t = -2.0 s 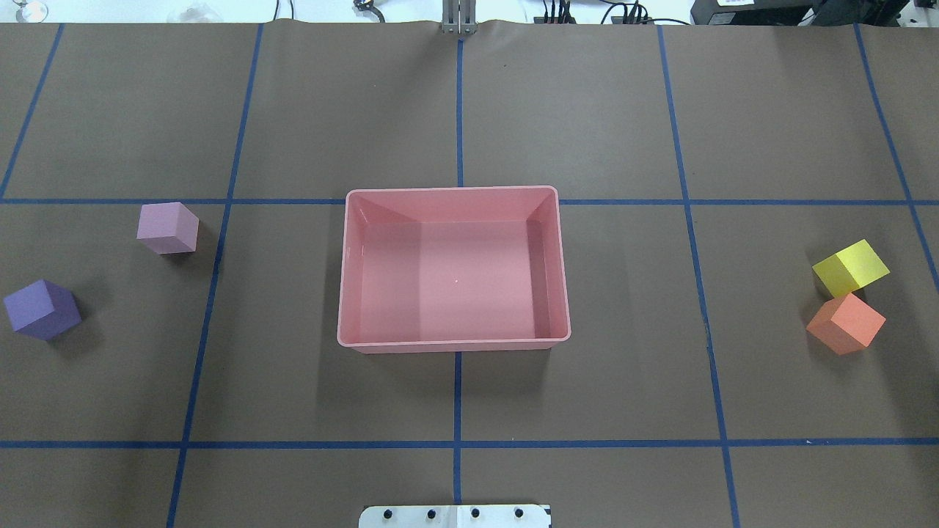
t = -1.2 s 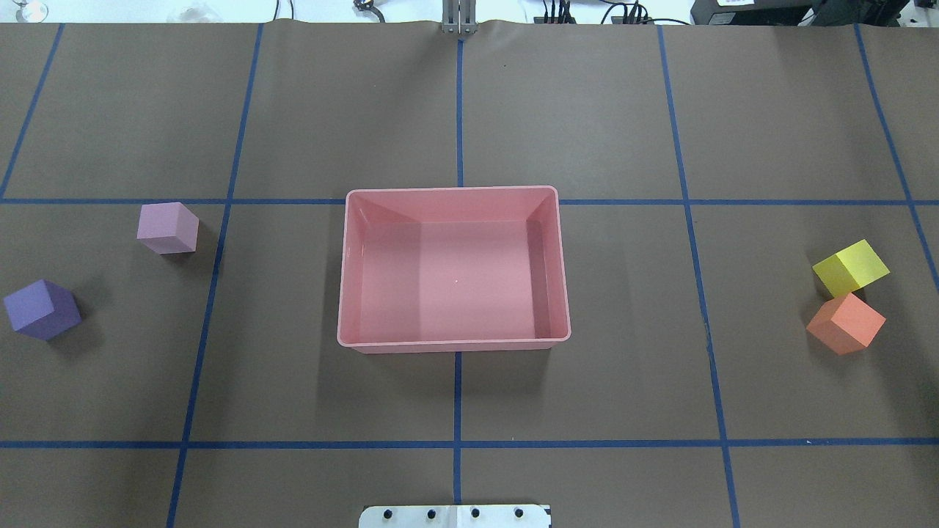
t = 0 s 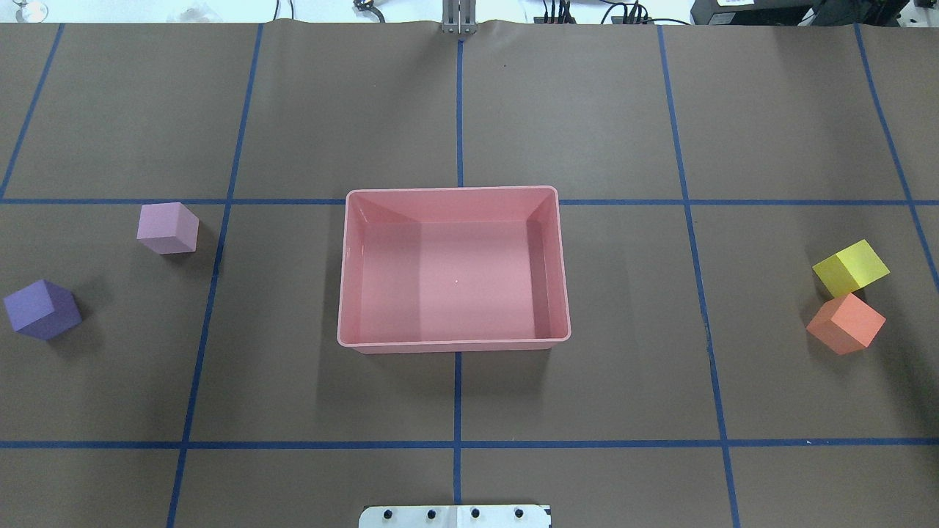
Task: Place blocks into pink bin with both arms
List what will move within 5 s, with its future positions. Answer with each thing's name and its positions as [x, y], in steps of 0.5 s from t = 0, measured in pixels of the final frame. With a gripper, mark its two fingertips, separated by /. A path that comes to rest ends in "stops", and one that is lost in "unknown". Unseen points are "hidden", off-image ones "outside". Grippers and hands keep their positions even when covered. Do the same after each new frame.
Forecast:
light pink block: [167, 227] [167, 227] [167, 227] [167, 227] [167, 227] [175, 225] [197, 221] [285, 233] [372, 245] [424, 272] [439, 287]
robot's left gripper: outside outside [56, 214]/[111, 212] [117, 215]/[171, 209] [134, 228]/[185, 225] [151, 231]/[196, 230] [179, 218]/[211, 218] [250, 190]/[283, 183] [365, 230]/[400, 222] [382, 259]/[438, 250] [308, 230]/[373, 231]
robot's right gripper: outside [912, 183]/outside [882, 188]/[934, 171] [881, 189]/[932, 173] [881, 190]/[932, 173] [881, 190]/[932, 173] [881, 190]/[932, 173] [880, 190]/[932, 173] [879, 189]/[931, 172] [878, 190]/[930, 173] [871, 197]/[922, 179]

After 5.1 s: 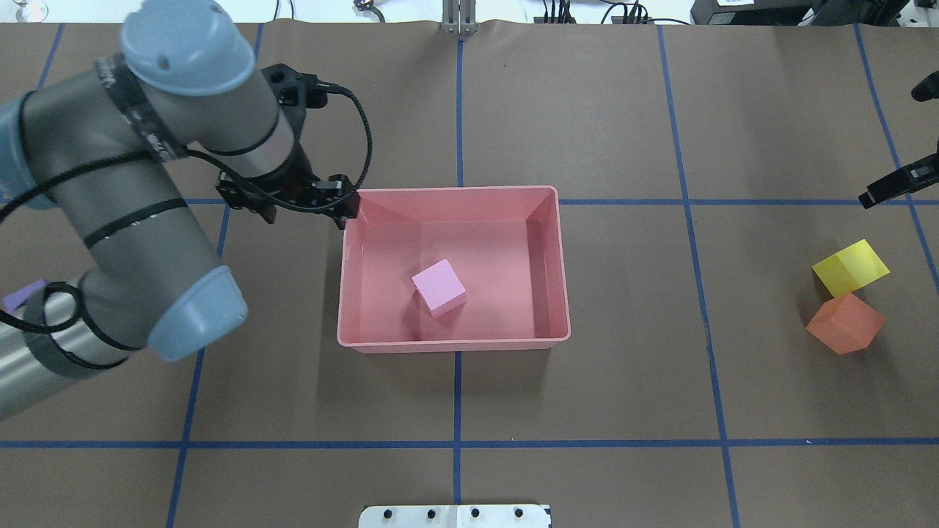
yellow block: [851, 268] [851, 268] [851, 268] [851, 268] [851, 268] [830, 258] [772, 210] [672, 220] [564, 246] [525, 269] [527, 276]
robot's left gripper: [275, 217]/[339, 223] [92, 168]/[149, 191] outside/[32, 181] outside/[25, 181] outside/[27, 181] outside outside outside outside outside outside
robot's right gripper: [866, 201]/[916, 183] [860, 229]/[908, 211] [856, 244]/[904, 229] [840, 264]/[886, 249] [828, 277]/[873, 260] [816, 268]/[845, 257] [757, 212]/[789, 204] [627, 206]/[663, 206] [520, 242]/[558, 244] [492, 250]/[551, 253] [516, 217]/[577, 220]

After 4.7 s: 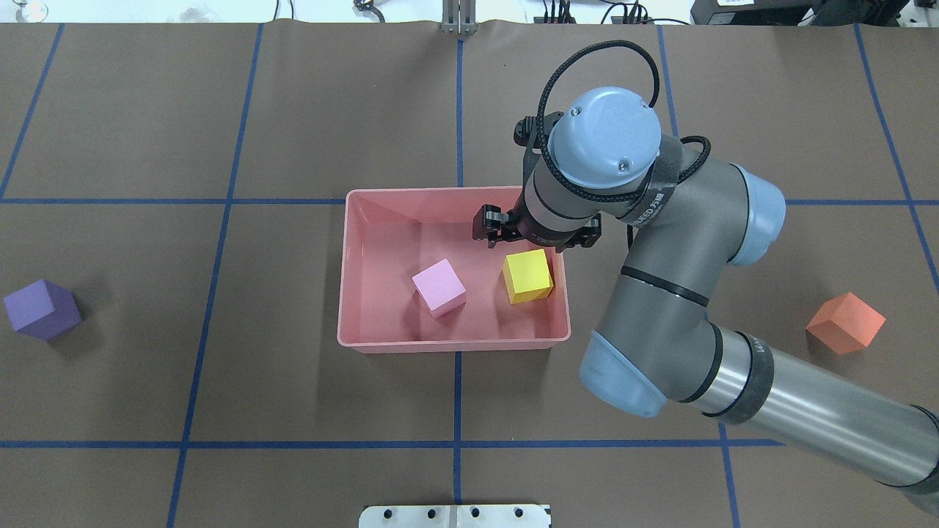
purple block: [43, 309] [43, 309] [43, 309] [43, 309] [43, 309] [43, 309] [44, 309] [65, 298] [162, 243] [298, 245] [358, 270]
robot's left gripper: outside outside outside/[6, 286] outside/[24, 331] [3, 292]/[32, 333] [27, 282]/[55, 320] [45, 297]/[65, 325] [70, 289]/[86, 311] [160, 232]/[188, 242] [299, 242]/[335, 243] [345, 256]/[394, 256]
robot's right gripper: [495, 242]/[556, 246] [542, 197]/[603, 199] [607, 176]/[668, 172] [649, 173]/[710, 166] [661, 173]/[721, 165] [662, 174]/[722, 166] [664, 175]/[724, 167] [666, 176]/[726, 168] [712, 188]/[769, 172] [790, 219]/[842, 198] [825, 248]/[875, 227]

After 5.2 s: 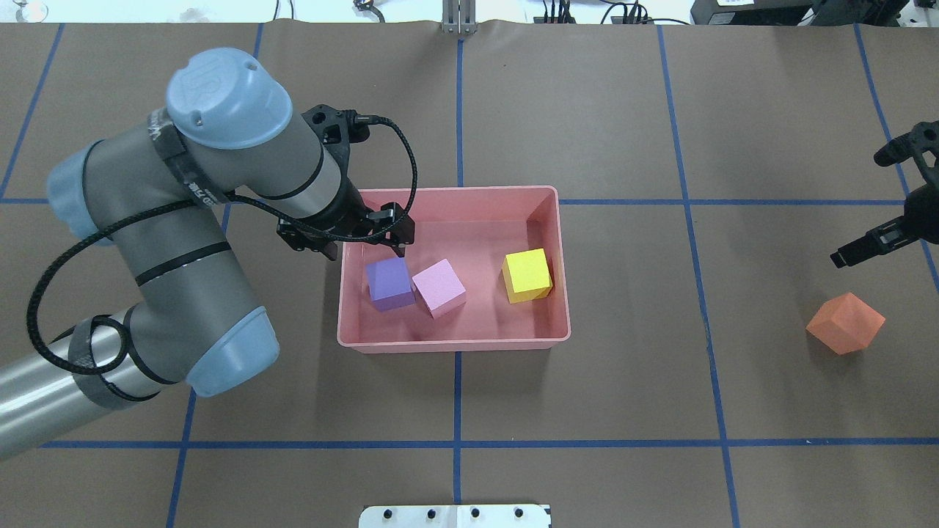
orange block: [845, 323] [845, 323] [845, 323] [845, 323] [845, 323] [837, 319] [786, 294] [687, 241] [580, 223] [502, 250] [487, 267]
robot's left gripper: [337, 253]/[398, 251] [210, 235]/[268, 250] [39, 200]/[84, 232] [21, 199]/[64, 231] [21, 200]/[65, 231] [22, 200]/[66, 232] [21, 200]/[65, 232] [4, 201]/[53, 228] outside outside outside
robot's right gripper: [836, 259]/[885, 237] [856, 281]/[898, 252] [844, 306]/[881, 274] [845, 324]/[882, 292] [841, 340]/[876, 308] [830, 342]/[862, 313] [780, 311]/[804, 293] [668, 247]/[701, 238] [559, 223]/[601, 223] [468, 248]/[513, 250] [457, 236]/[521, 238]

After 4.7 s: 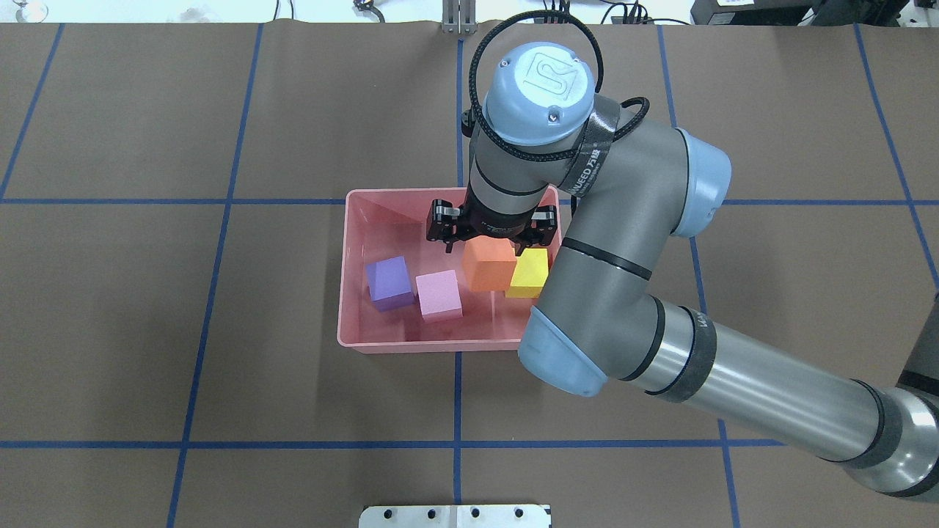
robot's right gripper: [453, 248]/[514, 250] [481, 210]/[545, 212] [612, 149]/[672, 144] [788, 133]/[841, 115] [926, 166]/outside outside outside outside outside stops

